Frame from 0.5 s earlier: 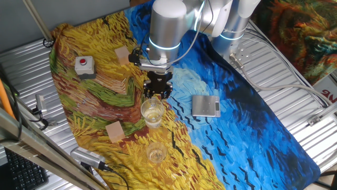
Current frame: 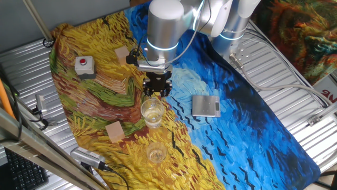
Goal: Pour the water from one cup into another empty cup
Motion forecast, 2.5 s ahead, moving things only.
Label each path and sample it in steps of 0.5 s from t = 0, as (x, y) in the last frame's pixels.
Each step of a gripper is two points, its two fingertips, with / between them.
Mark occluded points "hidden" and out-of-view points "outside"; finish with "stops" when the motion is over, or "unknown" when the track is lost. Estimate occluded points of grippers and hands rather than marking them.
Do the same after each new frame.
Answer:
gripper: (161, 100)/(152, 100) (160, 97)/(151, 96) (156, 91)/(146, 91) (144, 95)/(135, 95) (141, 95)/(134, 94) (140, 94)/(135, 93)

